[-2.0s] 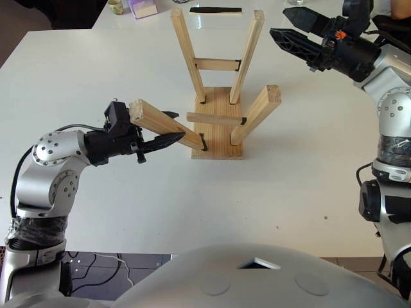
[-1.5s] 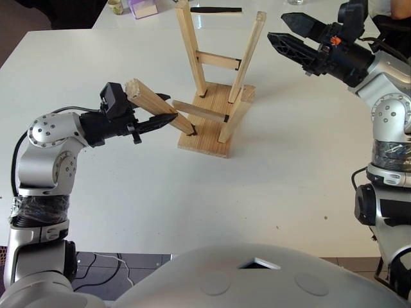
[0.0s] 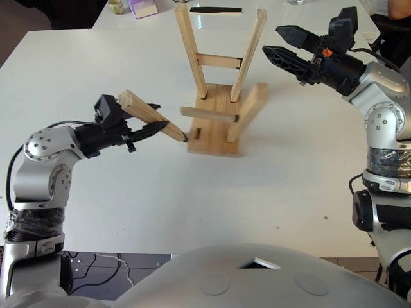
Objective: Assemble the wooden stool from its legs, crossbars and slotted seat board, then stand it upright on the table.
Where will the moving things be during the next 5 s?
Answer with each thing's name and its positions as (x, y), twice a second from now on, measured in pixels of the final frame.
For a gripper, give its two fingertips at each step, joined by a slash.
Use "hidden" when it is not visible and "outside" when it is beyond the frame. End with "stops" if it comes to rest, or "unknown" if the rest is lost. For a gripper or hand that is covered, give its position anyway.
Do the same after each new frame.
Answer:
wooden stool leg: (152, 116) (171, 117) (180, 109) (182, 119) (178, 119) (182, 123) (186, 126) (189, 126) (190, 121) stops
wooden stool assembly: (222, 95) (235, 94) (235, 94) (235, 94) (228, 97) (225, 99) (221, 101) (217, 101) (215, 96) stops
left gripper: (161, 106)/(170, 121) (182, 106)/(190, 123) (190, 98)/(197, 115) (194, 108)/(199, 126) (190, 110)/(194, 129) (194, 114)/(199, 132) (197, 117)/(203, 135) (199, 117)/(206, 135) (199, 113)/(206, 130) (198, 112)/(204, 130) (197, 111)/(203, 129)
right gripper: (262, 47)/(275, 28) (263, 44)/(276, 26) (267, 36)/(281, 20) (287, 11)/(300, 0) (293, 13)/(307, 6) (261, 40)/(270, 34) (228, 67)/(233, 63) (212, 80)/(215, 77) (220, 74)/(223, 71) (210, 108)/(212, 105) (207, 85)/(209, 82)

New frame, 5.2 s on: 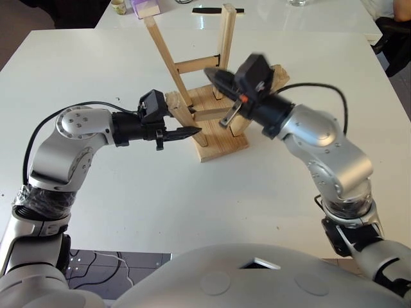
wooden stool leg: (187, 119) (184, 116) (188, 113) (189, 112) (177, 116) (176, 122) (179, 123) (184, 123) (194, 118) (211, 104) (210, 104)
wooden stool assembly: (215, 96) (215, 94) (219, 92) (220, 91) (209, 95) (210, 99) (213, 100) (215, 97) (217, 91) (217, 82) (217, 82)
left gripper: (196, 111)/(202, 129) (195, 107)/(200, 124) (199, 106)/(203, 123) (200, 105)/(204, 122) (189, 109)/(192, 127) (180, 115)/(189, 139) (147, 116)/(161, 123) (159, 120)/(168, 122) (183, 122)/(186, 123) (190, 112)/(194, 113) (190, 107)/(193, 107)
right gripper: (204, 71)/(207, 67) (206, 115)/(208, 112) (224, 58)/(227, 55) (242, 28)/(246, 24) (257, 91)/(260, 87) (266, 95)/(268, 91) (272, 98)/(274, 94) (272, 90)/(276, 87) (261, 91)/(265, 88) (255, 102)/(257, 99) (280, 63)/(283, 60)

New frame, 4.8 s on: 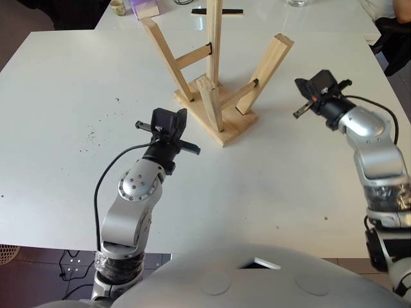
wooden stool leg: (211, 104) (209, 105) (193, 116) (198, 112) (198, 112) (198, 112) (197, 112) (200, 132) (205, 157) (224, 166) (240, 171)
wooden stool assembly: (217, 82) (217, 82) (232, 103) (234, 98) (234, 98) (234, 97) (234, 96) (233, 107) (231, 120) (263, 132) (287, 138)
left gripper: (184, 108)/(187, 108) (198, 105)/(202, 106) (180, 103)/(184, 104) (116, 40)/(121, 42) (180, 0)/(186, 3) outside outside outside (189, 126)/(192, 131) (178, 149)/(181, 152) (171, 166)/(174, 168)
right gripper: (295, 81)/(297, 78) (259, 36)/(261, 33) (249, 102)/(250, 98) (312, 35)/(317, 30) outside outside outside outside (217, 156)/(218, 153) (235, 174)/(236, 171) (258, 164)/(260, 161)

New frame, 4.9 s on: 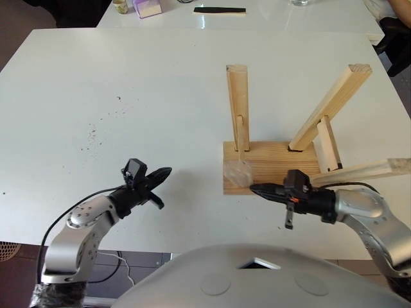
wooden stool leg: (239, 174) (243, 157) (243, 154) (237, 152) (219, 146) (208, 142) (203, 138) (182, 157) (184, 106) (189, 95) (191, 98)
wooden stool assembly: (288, 141) (284, 126) (283, 123) (280, 123) (270, 122) (261, 120) (254, 116) (239, 132) (236, 126) (233, 120) (232, 125)
left gripper: (170, 167)/(172, 169) (179, 161)/(181, 164) (185, 160)/(187, 162) (196, 158)/(198, 161) (204, 165)/(206, 167) (194, 162)/(196, 164) (198, 160)/(200, 162) (184, 175)/(186, 178) (174, 167)/(175, 171) (171, 155)/(173, 159) (173, 153)/(175, 159)
right gripper: (249, 189)/(250, 185) (294, 66)/(299, 61) outside (328, 153)/(330, 150) (308, 167)/(309, 164) (299, 171)/(299, 167) (293, 167)/(294, 164) (283, 182)/(284, 178) (292, 176)/(292, 172) (296, 162)/(297, 158) (291, 163)/(293, 156)

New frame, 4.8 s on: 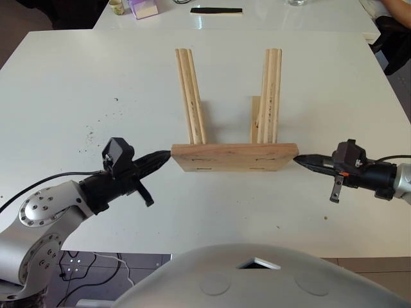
wooden stool leg: (191, 98) (191, 98) (191, 98) (189, 88) (187, 78) (186, 72) hidden hidden hidden hidden hidden
wooden stool assembly: (232, 125) (232, 125) (232, 125) (232, 116) (232, 107) (225, 83) (215, 53) (212, 46) (203, 47) (194, 49) (195, 49)
left gripper: (170, 150)/(171, 154) (176, 157)/(179, 167) (182, 163)/(187, 181) (181, 154)/(187, 169) (179, 146)/(187, 158) (171, 113)/(175, 114) (158, 61)/(156, 48) (156, 42)/(154, 28) (147, 46)/(145, 27) (119, 55)/(115, 30) (89, 58)/(82, 35)
right gripper: (293, 160)/(295, 157) (287, 167)/(290, 155) (280, 175)/(285, 154) (284, 164)/(290, 146) (287, 152)/(295, 138) (284, 117)/(289, 114) (276, 58)/(274, 71) (276, 26)/(274, 42) (286, 21)/(284, 42) (301, 9)/(298, 38) (309, 0)/(306, 27)

